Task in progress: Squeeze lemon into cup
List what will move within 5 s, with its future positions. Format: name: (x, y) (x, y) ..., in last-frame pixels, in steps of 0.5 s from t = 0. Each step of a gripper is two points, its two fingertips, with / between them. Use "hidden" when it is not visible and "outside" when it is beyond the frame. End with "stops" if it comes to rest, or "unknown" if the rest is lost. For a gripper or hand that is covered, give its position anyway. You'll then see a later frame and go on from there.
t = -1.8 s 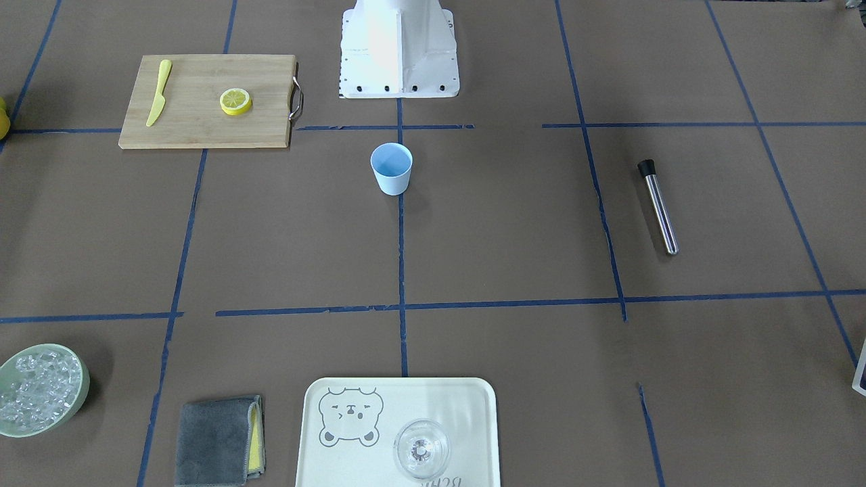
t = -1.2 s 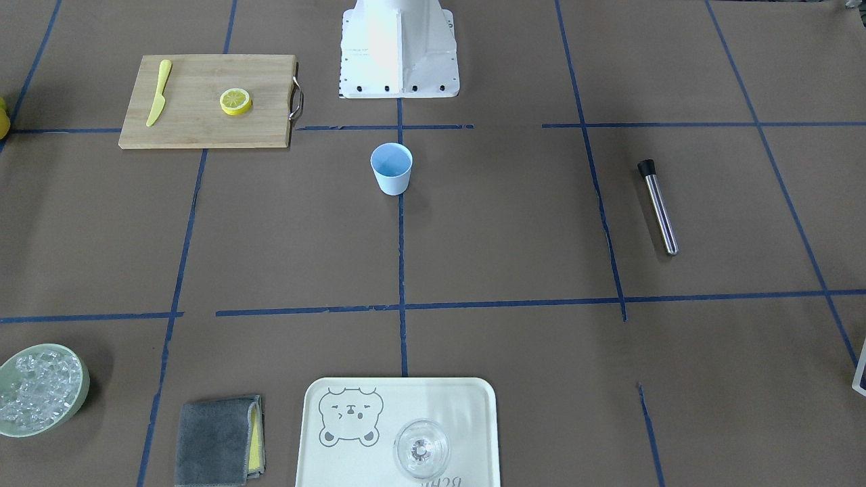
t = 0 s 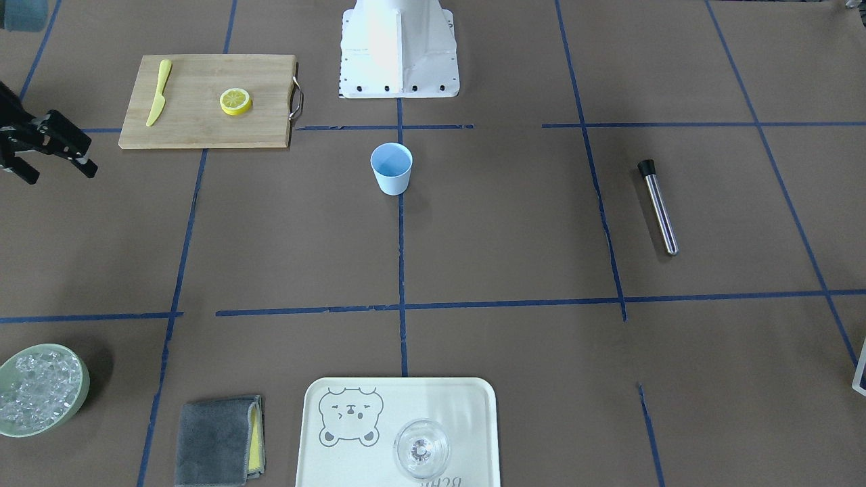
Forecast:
lemon slice: (235, 99) (235, 99) (235, 99) (235, 99) (235, 99) (235, 99) (235, 99) (235, 98) (235, 98) (231, 87) (226, 73)
robot's right gripper: (90, 173)/(35, 179) (164, 136)/(113, 138) (239, 105)/(193, 105) (256, 100)/(214, 101) (254, 105)/(212, 106) (254, 100)/(213, 101) (254, 99)/(213, 99) (253, 99)/(219, 100) (250, 101)/(222, 102) (251, 98)/(223, 99) (239, 85)/(225, 86)

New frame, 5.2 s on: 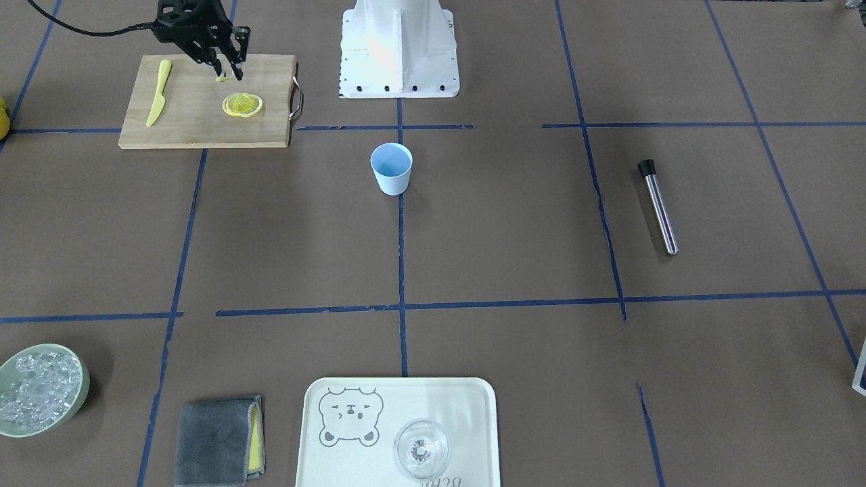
lemon slice: (223, 68) (274, 79) (325, 91) (369, 118) (391, 142) (390, 147) hidden hidden hidden hidden hidden
robot's left gripper: outside outside outside outside outside outside outside outside outside/(849, 204) (835, 206)/(786, 203) (758, 209)/(709, 208)
robot's right gripper: (239, 78)/(224, 79) (256, 80)/(240, 81) (333, 90)/(317, 89) (383, 127)/(367, 126) (405, 159)/(389, 158) (402, 158)/(382, 155) (408, 149)/(369, 144) (403, 136)/(355, 131) (327, 150)/(272, 145) (209, 181)/(145, 182) (49, 204)/outside

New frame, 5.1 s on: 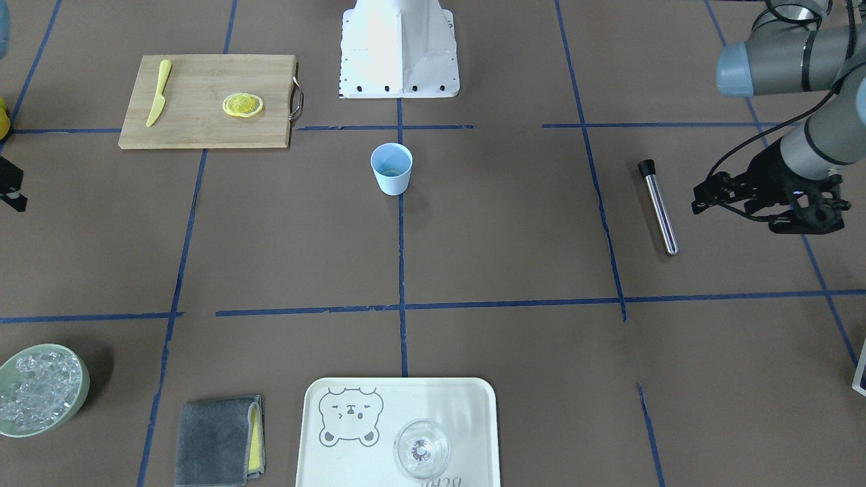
steel muddler with black tip: (658, 207) (658, 207) (658, 207) (658, 207) (658, 207) (658, 207) (660, 206) (646, 196) (631, 185) (617, 175) (541, 162)
robot's left gripper: (746, 211)/(697, 209) (702, 221)/(655, 221) (701, 231)/(657, 231) (695, 229)/(652, 228) (687, 226)/(645, 225) (675, 226)/(652, 226) (670, 227)/(657, 226) (668, 219)/(655, 219) (678, 210)/(662, 207) (637, 191)/(619, 186) (519, 144)/(500, 137)
robot's right gripper: (27, 205)/outside outside outside outside outside outside outside outside outside outside outside

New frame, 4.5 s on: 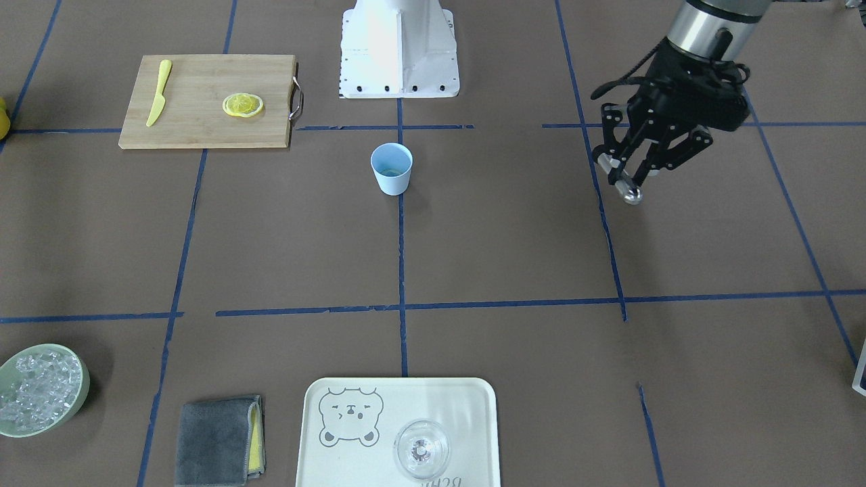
steel muddler with black tip: (616, 174) (537, 161) (458, 147) (416, 143) (406, 147) (397, 151) (394, 151) (392, 150) (409, 153) (468, 165) (539, 173)
robot's left gripper: (631, 189)/(612, 184) (514, 141)/(495, 133) (447, 129)/(429, 122) (423, 150)/(406, 143) (403, 155)/(388, 148) (402, 155)/(386, 148) (403, 170)/(388, 164) (400, 171)/(385, 164) (408, 145)/(392, 136) (481, 179)/(464, 171) (566, 194)/(551, 190)

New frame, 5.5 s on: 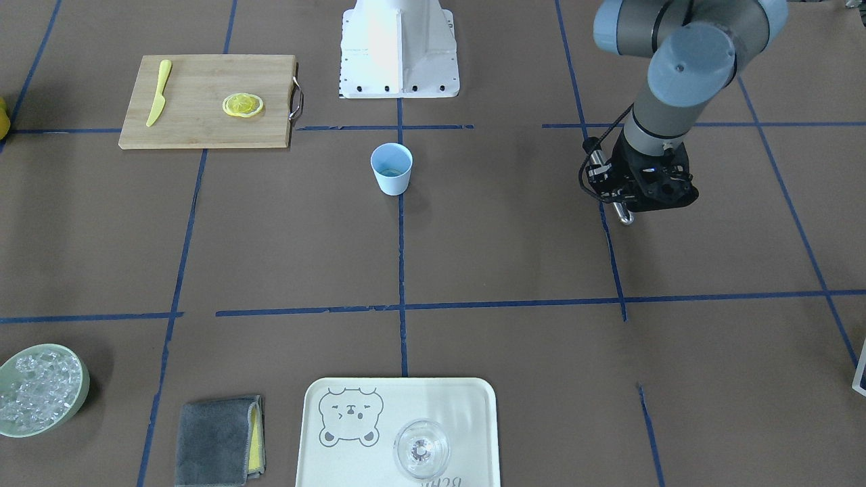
steel muddler with black tip: (608, 180) (640, 191) (662, 197) (684, 203) stops
robot's left gripper: (621, 197)/(606, 199) (685, 222)/(670, 222) (700, 222)/(686, 222) (717, 222)/(684, 223) (778, 243)/(727, 244) outside/(846, 230) outside outside outside stops

